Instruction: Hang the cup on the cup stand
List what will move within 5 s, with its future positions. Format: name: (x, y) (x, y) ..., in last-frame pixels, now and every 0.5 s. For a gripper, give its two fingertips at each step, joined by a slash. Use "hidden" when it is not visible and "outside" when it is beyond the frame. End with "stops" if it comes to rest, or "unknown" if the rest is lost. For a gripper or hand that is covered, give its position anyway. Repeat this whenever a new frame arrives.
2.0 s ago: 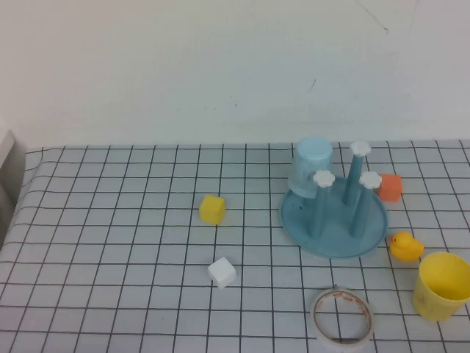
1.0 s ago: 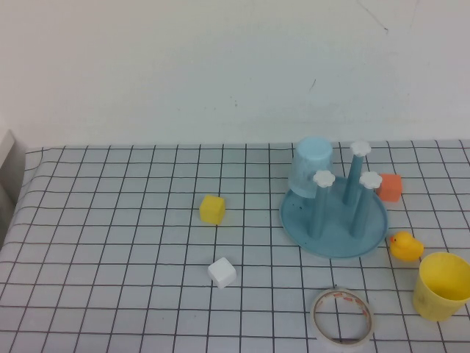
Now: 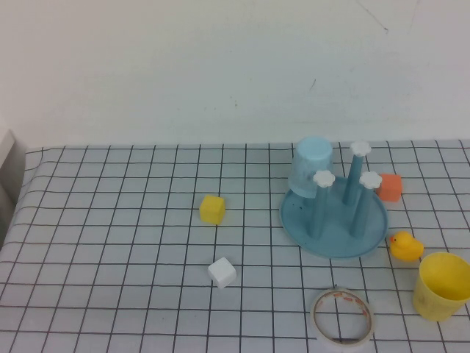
yellow plastic cup: (443, 285) (443, 285) (443, 285) (443, 285) (443, 285) (445, 287) (435, 255) (361, 145) (215, 222) (167, 242) (129, 255)
robot's left gripper: outside outside outside outside outside outside outside (25, 281)/(25, 281) (53, 276)/(53, 276) (78, 297)/(52, 273) (57, 280)/(14, 240)
robot's right gripper: outside outside outside outside outside (461, 289)/outside (459, 277)/(460, 277) (378, 113)/(379, 112) (219, 191)/(219, 189) (184, 196)/(184, 194) (102, 191)/(102, 188)

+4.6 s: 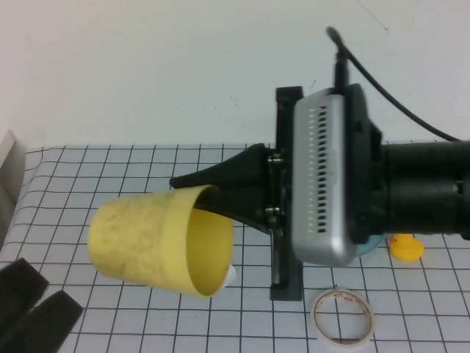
yellow plastic cup: (163, 240) (120, 259) (78, 278) (35, 298) (23, 268) (11, 238) (82, 190) (208, 129) (323, 86) (382, 108) (374, 121)
robot's left gripper: (76, 295)/(44, 265) (53, 278)/(8, 235) (35, 267)/outside (20, 258)/outside outside outside (36, 89)/(97, 135) (134, 38)/(178, 85) (381, 51)/(408, 108) (399, 61)/(428, 96) (383, 84)/(412, 110)
robot's right gripper: (174, 192)/(174, 190) (76, 195)/(76, 192) (32, 240)/(32, 237) (32, 261)/(32, 243) (106, 321)/(96, 263) (332, 323)/(330, 317) (461, 294)/(461, 294) outside outside outside outside

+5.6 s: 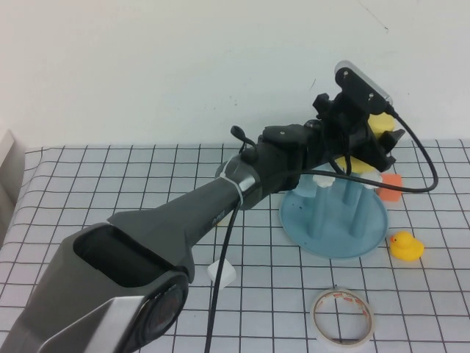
yellow plastic cup: (365, 143) (362, 145) (360, 163) stops
robot's left gripper: (374, 108)/(401, 131) (368, 113)/(397, 133) (382, 60)/(405, 71) outside outside outside outside (32, 242)/(33, 242) (69, 319)/(69, 319) (69, 318)/(69, 318) (21, 310)/(21, 311)
robot's right gripper: outside outside outside outside (446, 295)/(446, 295) (444, 219)/(444, 219) outside outside outside outside outside

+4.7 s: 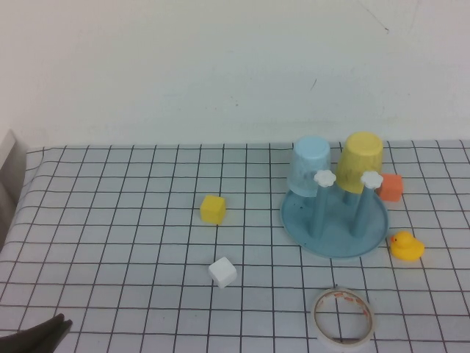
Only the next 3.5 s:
robot's left gripper: (67, 320)/(67, 320) outside outside stops

